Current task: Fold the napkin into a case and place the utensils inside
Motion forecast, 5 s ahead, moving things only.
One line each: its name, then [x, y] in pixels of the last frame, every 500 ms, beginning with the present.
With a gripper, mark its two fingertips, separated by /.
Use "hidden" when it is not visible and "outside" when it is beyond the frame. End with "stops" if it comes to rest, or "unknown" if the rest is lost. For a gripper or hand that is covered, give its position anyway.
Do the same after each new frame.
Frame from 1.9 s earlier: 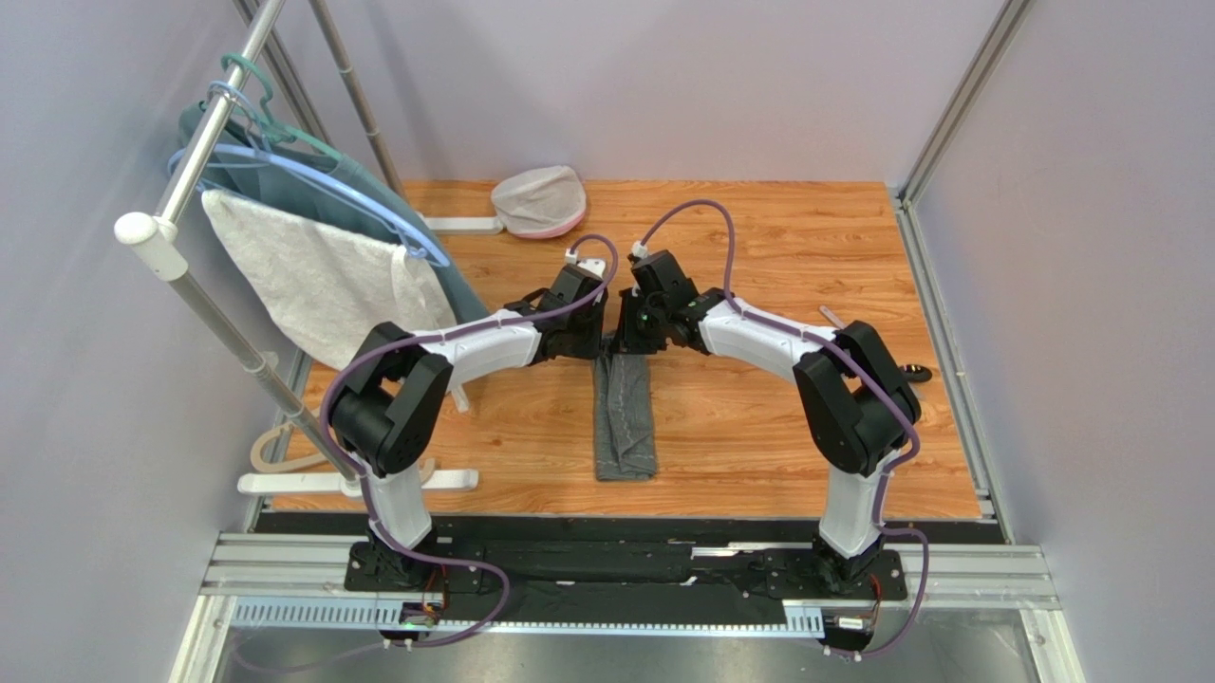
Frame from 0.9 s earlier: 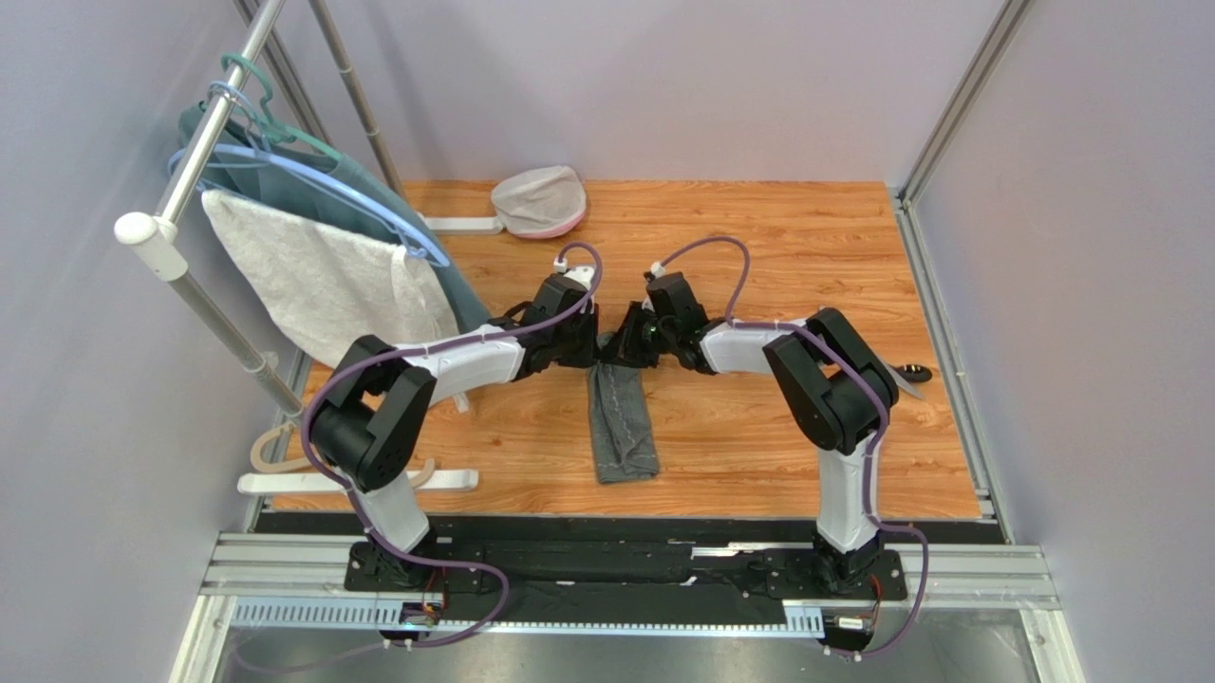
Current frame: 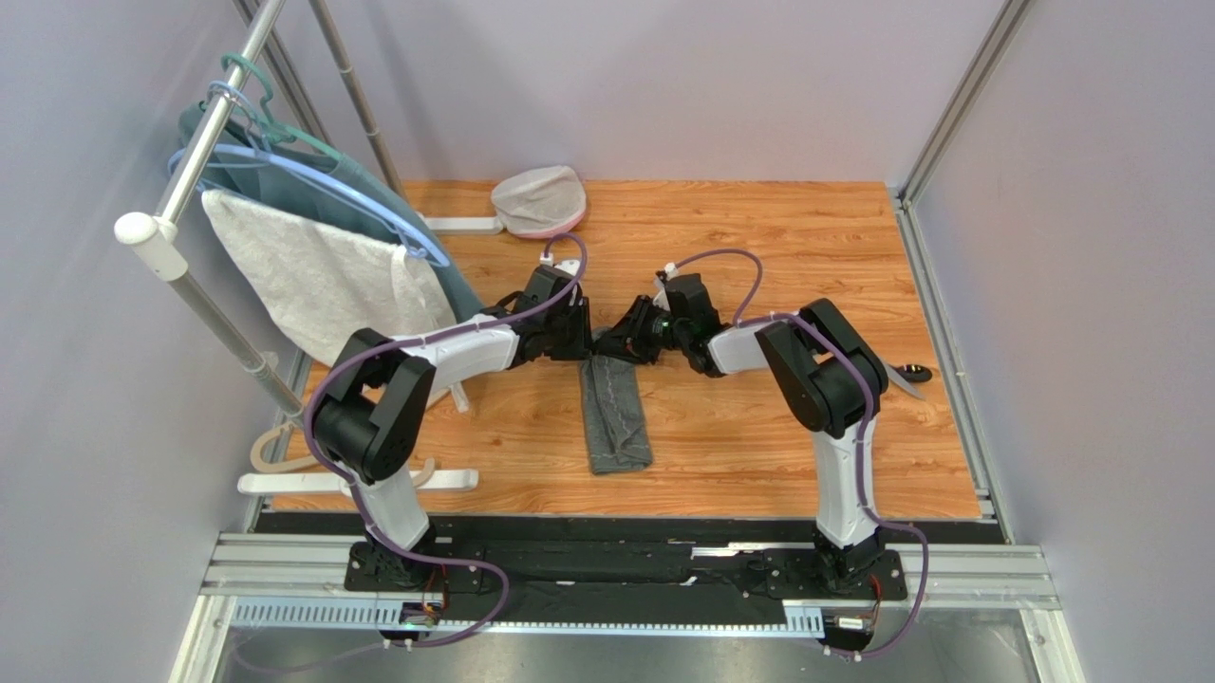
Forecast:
robot's left gripper: [587, 351]/[594, 351] [591, 333]/[595, 333] [589, 340]/[597, 340] [583, 350]/[590, 350] [592, 350]/[592, 350] [581, 354]/[593, 353] [581, 410]/[582, 410] [595, 429]/[595, 429] [602, 431]/[602, 431] [599, 432]/[601, 431] [612, 437]/[612, 437]
robot's right gripper: [597, 344]/[601, 348] [599, 347]/[601, 349] [598, 346]/[599, 347] [599, 347]/[599, 347] [591, 346]/[591, 346] [598, 354]/[599, 354] [613, 394]/[641, 389] [618, 439]/[643, 422] [632, 442]/[643, 434] [638, 432]/[638, 432] [636, 429]/[637, 429]

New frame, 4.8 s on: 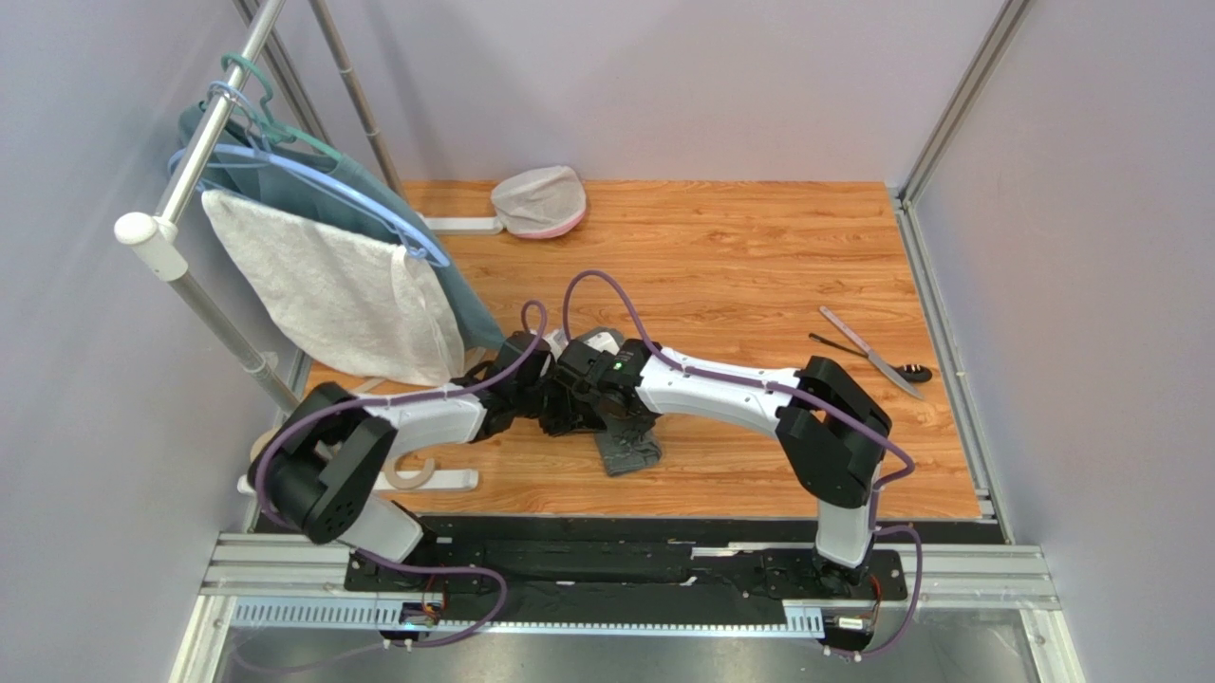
robot's left gripper: [604, 428]/[604, 428] [616, 438]/[616, 438] [600, 438]/[600, 438] [619, 388]/[619, 388] [618, 434]/[618, 434] [615, 433]/[615, 433] [582, 361]/[591, 360] [574, 353]/[577, 353] [542, 352]/[547, 351] [516, 347]/[522, 345] [519, 354]/[525, 353]
robot's right gripper: [639, 431]/[639, 431] [621, 443]/[622, 443] [611, 453]/[631, 450] [599, 450]/[624, 448] [612, 435]/[623, 435] [612, 469]/[615, 469] [620, 426]/[630, 424] [613, 433]/[622, 432] [585, 409]/[611, 398] [591, 423]/[618, 408] [595, 423]/[610, 414]

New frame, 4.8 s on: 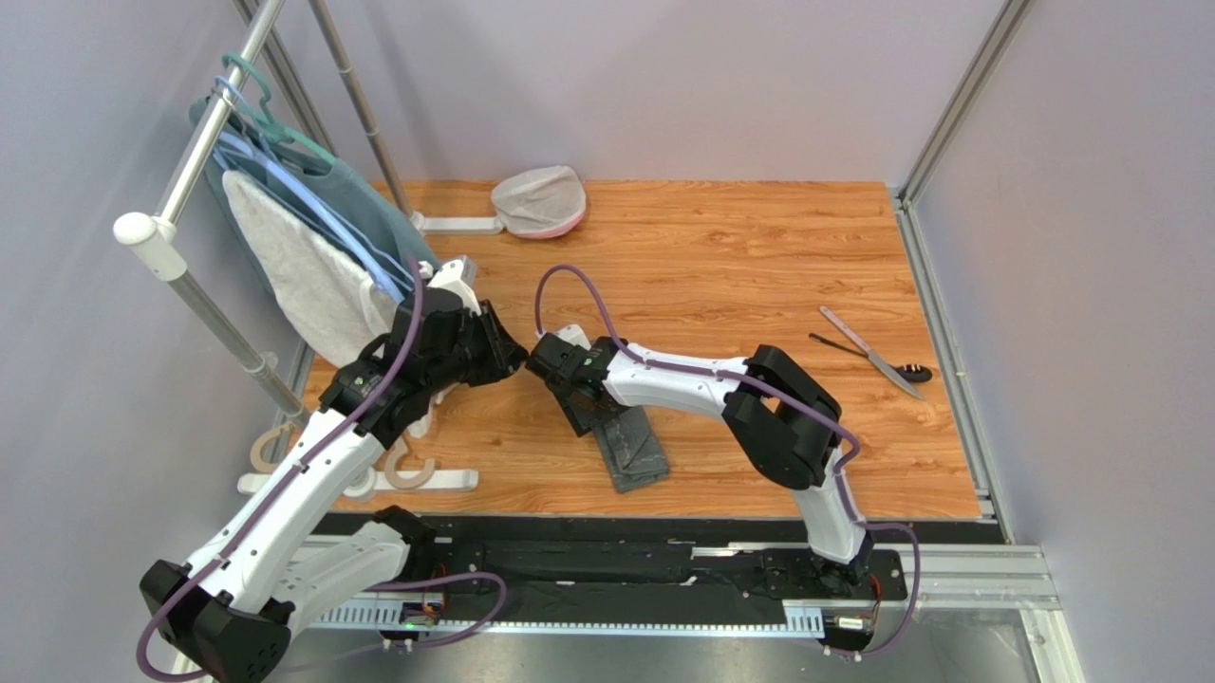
grey cloth napkin: [619, 415] [617, 417] [594, 412] [588, 413] [604, 412] [621, 410] [621, 410] [617, 387] [614, 379] [611, 366] [608, 353]
robot's left gripper: [519, 354]/[525, 352] [519, 354]/[525, 353] [525, 359]/[531, 358] [537, 369]/[542, 369] [562, 384]/[566, 384] [593, 404]/[596, 404] [606, 369]/[608, 369] [601, 372]/[605, 372] [596, 336]/[600, 336] [557, 362]/[560, 362] [606, 374]/[612, 374]
robot's right gripper: [592, 426]/[615, 412] [606, 417]/[606, 417] [584, 389]/[584, 389] [568, 404]/[568, 404] [598, 401]/[600, 402] [644, 382]/[663, 391] [641, 468]/[648, 469] [679, 408]/[686, 409] [664, 397]/[677, 400] [670, 401]/[680, 405] [713, 279]/[742, 291]

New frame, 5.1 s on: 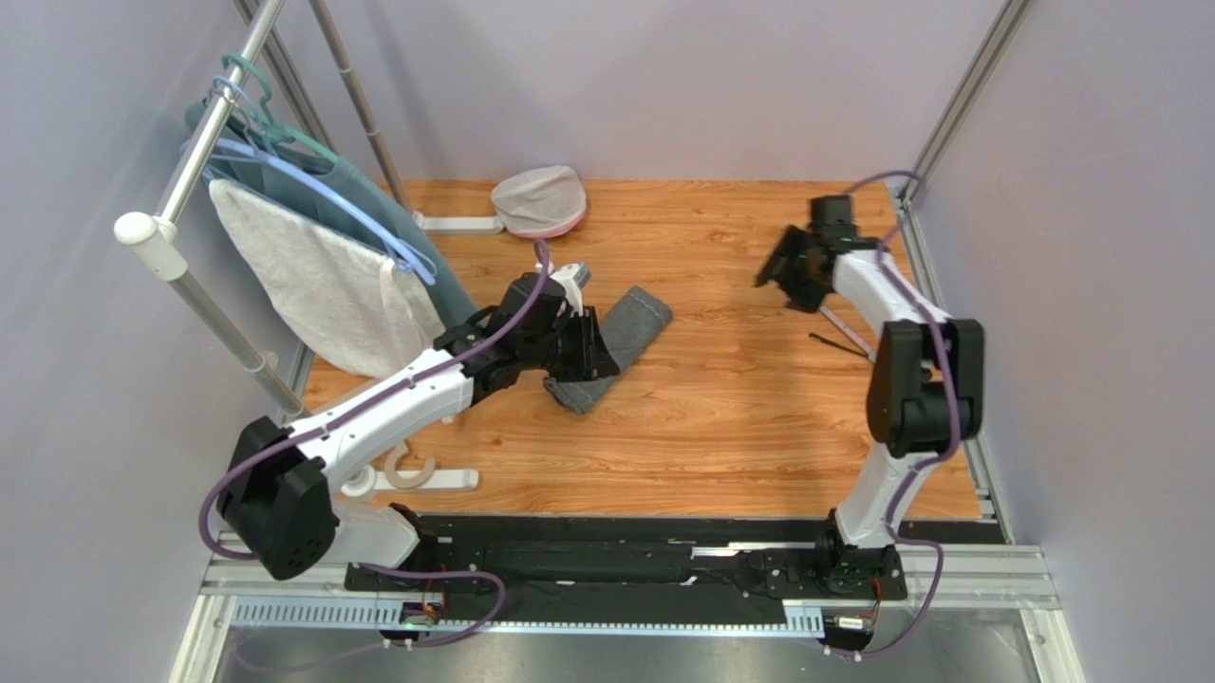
pink-handled knife: [871, 353] [871, 353] [871, 353] [871, 353] [862, 352] [842, 350] [740, 344] [713, 351] [672, 312] [642, 295] [641, 299]
robot's left gripper: [612, 372]/[619, 372] [635, 410]/[641, 412] [643, 420]/[649, 423] [648, 414]/[655, 417] [649, 410]/[655, 413] [654, 383]/[665, 386] [676, 364]/[687, 366] [680, 380]/[691, 381] [574, 332]/[576, 332] [562, 361]/[562, 361] [556, 382]/[556, 382]
robot's right gripper: [761, 286]/[790, 305] [870, 338]/[892, 379] [872, 351]/[888, 390] [878, 337]/[883, 371] [876, 356]/[876, 365] [856, 361]/[858, 368] [744, 332]/[751, 337] [713, 343]/[719, 348] [677, 299]/[684, 303] [650, 276]/[656, 280] [653, 288]/[659, 291]

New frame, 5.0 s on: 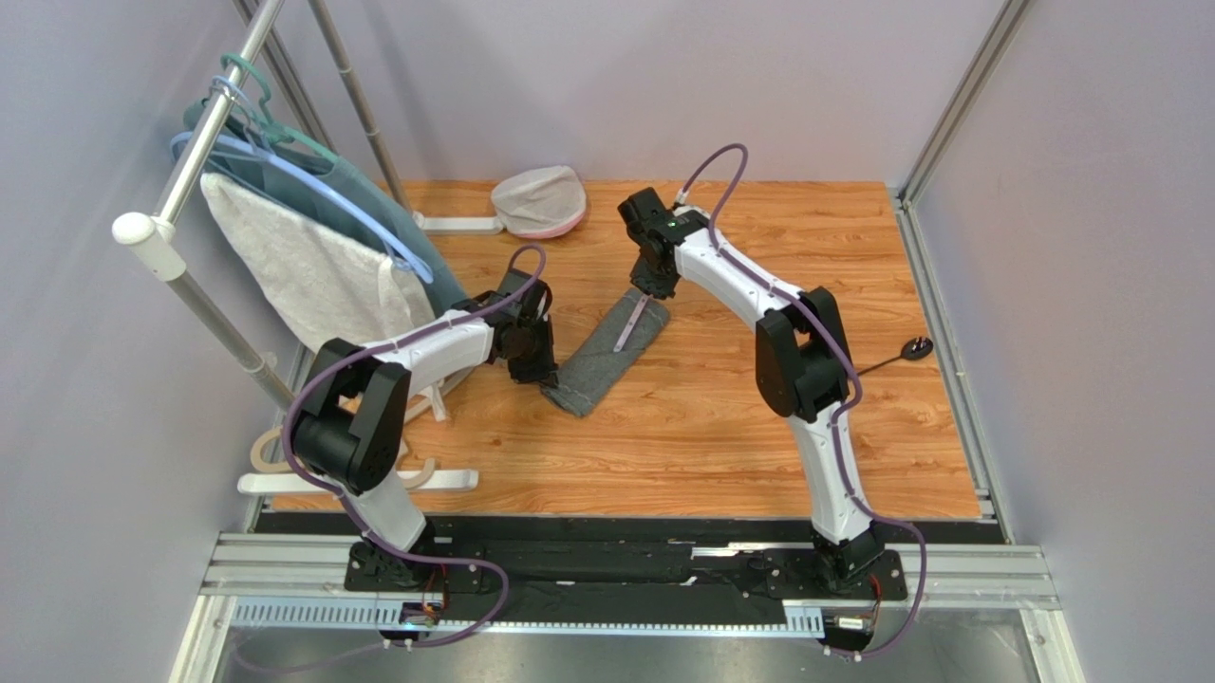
pink-handled knife: [642, 300] [635, 313] [631, 333] [625, 344] [625, 347] [626, 347] [626, 347] [625, 349] [625, 349] [630, 356] [632, 358]
robot's left gripper: [556, 383]/[556, 383] [557, 384]/[557, 384] [557, 383]/[557, 383] [557, 385]/[557, 385] [569, 377]/[570, 377] [575, 404]/[575, 404] stops
robot's right gripper: [649, 290]/[656, 294] [631, 318]/[638, 322] [628, 337]/[634, 341] [625, 350]/[631, 354] [641, 307]/[683, 315] [645, 283]/[673, 288] [648, 314]/[664, 318] [641, 323]/[658, 327] [642, 326]/[647, 327] [644, 337]/[645, 338] [709, 310]/[743, 322]

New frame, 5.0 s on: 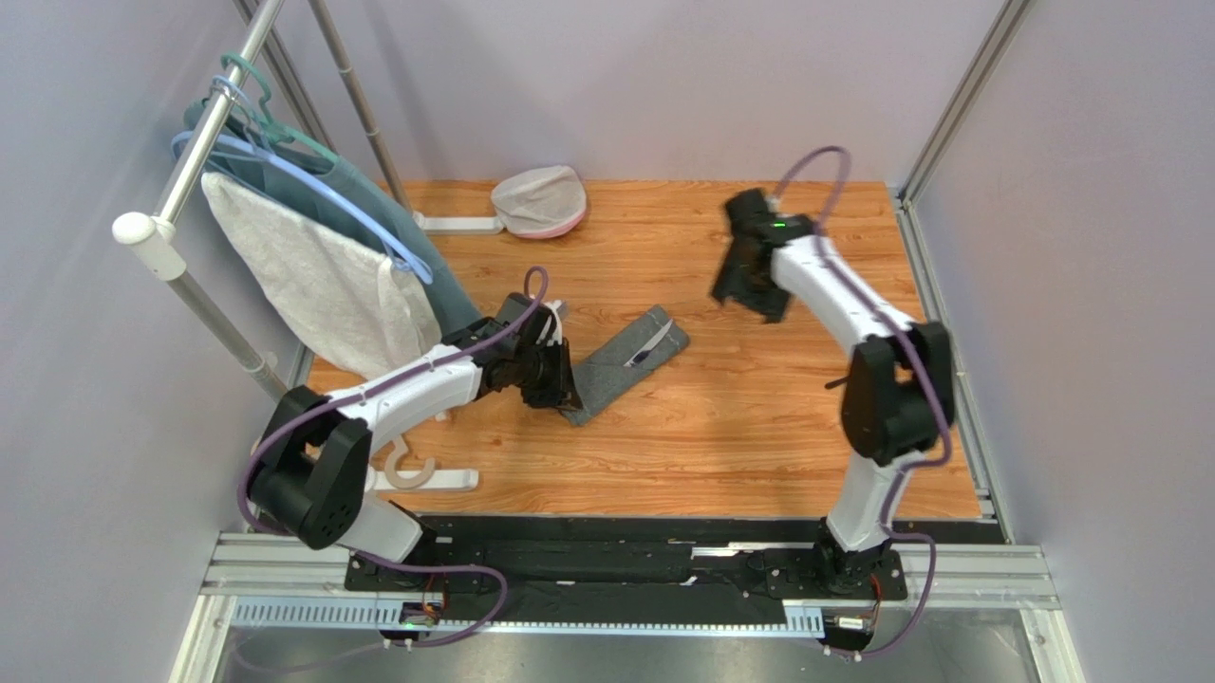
black spoon: [881, 364] [881, 364] [877, 361] [860, 363] [785, 367] [691, 371] [664, 378] [656, 386] [647, 385] [633, 354] [655, 321]
robot's left gripper: [579, 407]/[580, 407] [602, 385]/[614, 386] [613, 386]/[625, 387] [612, 384]/[624, 385] [640, 366]/[657, 368] [655, 388]/[671, 391] [666, 405]/[666, 405] [655, 416]/[655, 416] [641, 414]/[644, 414] [581, 361]/[581, 361] [565, 384]/[565, 384]
robot's right gripper: [730, 306]/[768, 321] [890, 329]/[932, 358] [900, 322]/[934, 350] [898, 332]/[906, 341] [801, 303]/[817, 312] [692, 316]/[708, 325] [674, 317]/[690, 326] [661, 330]/[688, 339] [658, 336]/[679, 344] [657, 294]/[675, 304] [688, 277]/[705, 287]

